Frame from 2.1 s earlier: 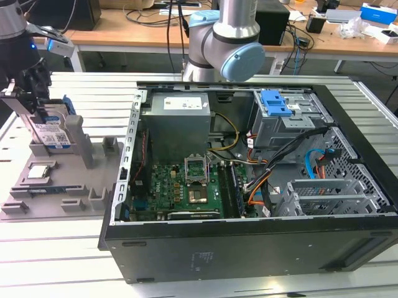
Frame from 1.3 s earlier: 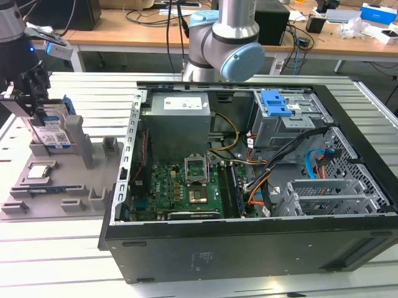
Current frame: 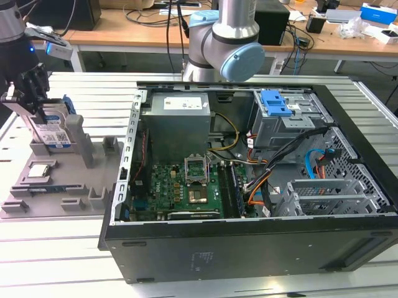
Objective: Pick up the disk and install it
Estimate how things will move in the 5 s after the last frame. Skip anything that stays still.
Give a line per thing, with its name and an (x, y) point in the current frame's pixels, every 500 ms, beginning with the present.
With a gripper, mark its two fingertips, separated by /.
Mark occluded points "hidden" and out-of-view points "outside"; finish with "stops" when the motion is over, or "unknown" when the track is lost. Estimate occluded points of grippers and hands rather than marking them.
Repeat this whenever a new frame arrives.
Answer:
hard disk in blue caddy: (50, 127) (50, 127) (49, 125) (48, 121) (47, 118) (45, 115) (44, 113) (43, 111) (42, 109) (41, 107) (40, 105)
gripper: (41, 117)/(36, 125) (41, 117)/(36, 125) (40, 114)/(35, 122) (38, 110)/(33, 118) (36, 108)/(31, 116) (35, 105)/(30, 113) (34, 103)/(29, 111) (33, 101)/(28, 109) (32, 98)/(26, 106) (30, 95)/(25, 103) (28, 92)/(23, 100)

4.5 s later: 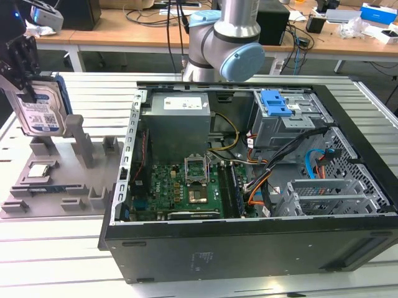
hard disk in blue caddy: (41, 107) (40, 105) (39, 102) (38, 99) (37, 96) (36, 94) (35, 91) (34, 88) (33, 85) (33, 83) (32, 81)
gripper: (30, 95)/(25, 103) (28, 92)/(23, 100) (27, 89)/(21, 96) (27, 86)/(21, 94) (27, 83)/(21, 91) (25, 80)/(20, 87) (24, 77)/(18, 85) (23, 74)/(16, 82) (21, 71)/(15, 79) (20, 68)/(13, 76) (19, 67)/(12, 74)

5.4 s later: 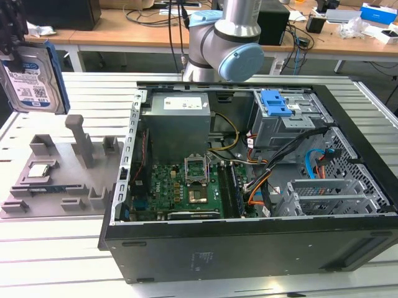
hard disk in blue caddy: (32, 79) (30, 76) (28, 73) (27, 70) (25, 66) (24, 63) (22, 60) (21, 57) (17, 49) (12, 39) (9, 29)
gripper: (18, 65)/(12, 73) (17, 63)/(10, 70) (15, 59)/(8, 66) (13, 56)/(6, 63) (11, 52)/(4, 59) (10, 49)/(3, 56) (7, 44)/outside (5, 40)/outside (1, 33)/outside outside outside

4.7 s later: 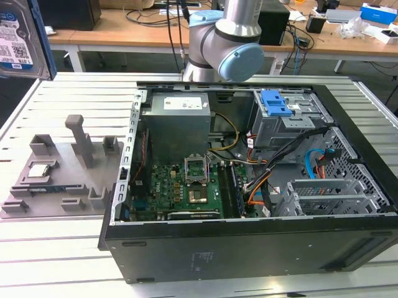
hard disk in blue caddy: (11, 35) (7, 25) (4, 15) (1, 6) (5, 4) (12, 4) (22, 4) (35, 5) (50, 5) (63, 5) (77, 6)

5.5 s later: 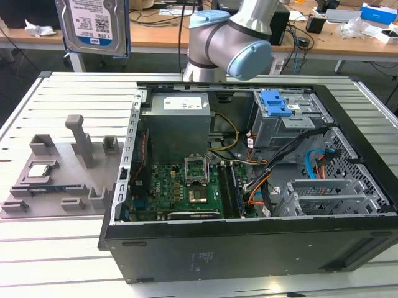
hard disk in blue caddy: (91, 6) (103, 6) (114, 6) (126, 7) (143, 7) (161, 8) (178, 8) (194, 8) (206, 9) (222, 9) (237, 10)

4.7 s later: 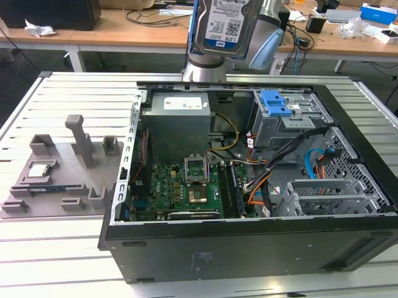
hard disk in blue caddy: (228, 9) (243, 10) (256, 10) (269, 11) (283, 11) (296, 11) (306, 12) (317, 12) (329, 13) (345, 13) (360, 14)
gripper: outside outside outside outside outside outside/(293, 0) outside/(305, 1) outside/(317, 1) outside/(334, 2) outside/(347, 3) outside/(360, 4)

